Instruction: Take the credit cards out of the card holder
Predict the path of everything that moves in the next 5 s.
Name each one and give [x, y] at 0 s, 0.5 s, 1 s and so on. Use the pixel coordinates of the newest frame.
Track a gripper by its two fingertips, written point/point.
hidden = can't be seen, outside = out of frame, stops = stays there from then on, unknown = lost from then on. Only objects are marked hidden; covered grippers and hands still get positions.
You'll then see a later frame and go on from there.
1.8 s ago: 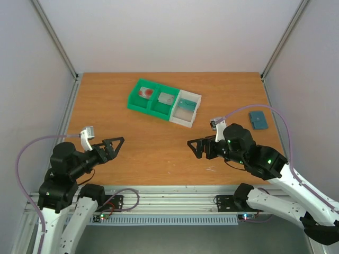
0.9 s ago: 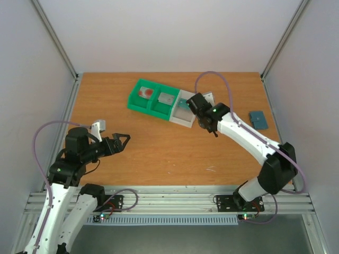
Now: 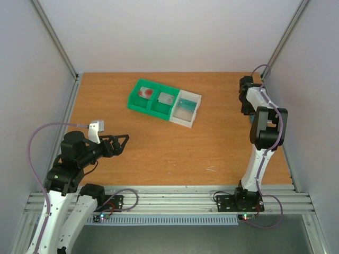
blue card holder: [258, 120] [258, 120] [255, 123] [252, 124] [252, 125] [251, 125] [245, 126] [230, 129] [213, 135] [195, 147] [183, 155]
robot's right gripper: [252, 116]/[261, 113] [256, 114]/[265, 113] [255, 118]/[264, 117] [243, 124]/[253, 125] [250, 115]/[262, 117] [246, 119]/[257, 124] [237, 123]/[247, 126] [224, 127]/[235, 127] [206, 133]/[217, 131] [189, 148]/[198, 143] [173, 164]/[180, 157]

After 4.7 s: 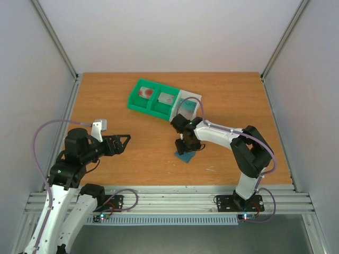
blue card holder: [185, 153] [181, 157] [177, 160] [170, 159] [168, 158] [168, 158] [167, 158] [167, 158] [169, 158] [173, 157] [174, 156]
robot's left gripper: [116, 137]/[130, 138] [117, 141]/[131, 140] [125, 146]/[137, 144] [127, 150]/[138, 147] [129, 153]/[139, 149] [129, 153]/[139, 149] [130, 153]/[140, 149] [129, 153]/[139, 149] stops
robot's right gripper: [180, 155]/[188, 149] [173, 162]/[181, 155] [178, 165]/[187, 161] [169, 161]/[179, 157] [167, 159]/[177, 154] [167, 156]/[173, 153] [163, 157]/[168, 154] [167, 157]/[171, 154] [168, 158]/[172, 155] [172, 157]/[174, 155] [174, 155]/[174, 155]

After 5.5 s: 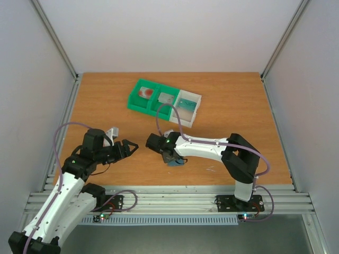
blue card holder: [175, 156] [176, 156] [177, 155] [177, 155] [177, 155] [179, 153] [177, 154] [165, 159] [160, 159] [153, 156] [149, 156]
robot's left gripper: [128, 151]/[138, 147] [128, 152]/[138, 148] [129, 152]/[138, 148] [130, 152]/[140, 148] [131, 153]/[140, 148] [131, 152]/[140, 148] [130, 153]/[139, 148] [134, 159]/[142, 154] [139, 157]/[147, 152] stops
robot's right gripper: [173, 156]/[177, 153] [175, 156]/[177, 155] [176, 155]/[176, 155] [174, 153]/[178, 150] [177, 156]/[182, 152] [180, 152]/[181, 152] [178, 153]/[178, 153] [167, 159]/[167, 159] [165, 160]/[165, 160] [159, 156]/[159, 156] [153, 152]/[153, 152]

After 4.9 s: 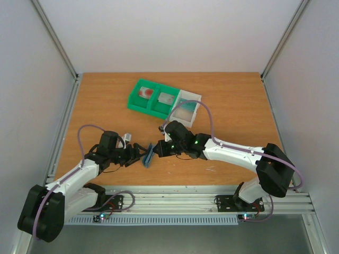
blue card holder: [149, 156] [150, 156] [153, 157] [153, 158] [150, 159] [152, 159] [156, 158] [153, 159] [149, 159] [151, 160] [155, 159]
robot's left gripper: [141, 158]/[148, 152] [141, 160]/[148, 155] [143, 158]/[145, 157] [143, 159]/[144, 159] [143, 162]/[145, 160] [143, 162]/[145, 160] [141, 163]/[145, 161] [139, 160]/[144, 157] [141, 160]/[146, 156] [142, 159]/[147, 155] [146, 156]/[150, 152]
robot's right gripper: [153, 152]/[153, 152] [156, 153]/[156, 153] [164, 155]/[164, 155] [167, 154]/[167, 154] [154, 153]/[154, 153] [151, 151]/[151, 151] [170, 155]/[173, 155] [163, 153]/[169, 151] [151, 157]/[161, 151] [155, 159]/[163, 154] [169, 162]/[171, 161]

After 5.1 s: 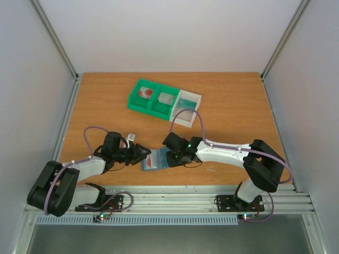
white card with red circles: [150, 159] [153, 159] [158, 159] hidden hidden hidden [151, 158] stops
robot's left gripper: [147, 156]/[151, 152] [149, 156]/[151, 154] [153, 155]/[155, 153] [150, 159]/[152, 157] [148, 159]/[151, 157] [148, 158]/[151, 156] [145, 152]/[151, 148] [150, 152]/[156, 147] [153, 151]/[159, 146] [150, 154]/[157, 148] [154, 154]/[159, 149]

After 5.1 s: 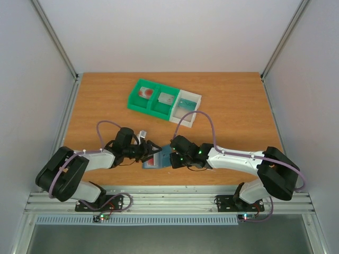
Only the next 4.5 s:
blue card holder: [158, 158] [158, 158] [159, 158] [161, 158] [162, 158] [164, 157] [166, 156] stops
white card with red circles: [151, 158] [152, 158] [154, 158] [155, 158] [156, 158] [158, 157] [160, 157] [161, 157] stops
robot's left gripper: [157, 154]/[162, 150] [163, 154]/[166, 151] [165, 153]/[167, 151] [164, 152]/[167, 149] [157, 147]/[160, 146] [150, 156]/[152, 155] [153, 154]/[154, 154] stops
robot's right gripper: [171, 162]/[172, 161] [169, 163]/[172, 160] [161, 165]/[162, 163] [160, 163]/[161, 162] [164, 164]/[166, 164] [167, 164]/[169, 163] [168, 160]/[171, 159] stops

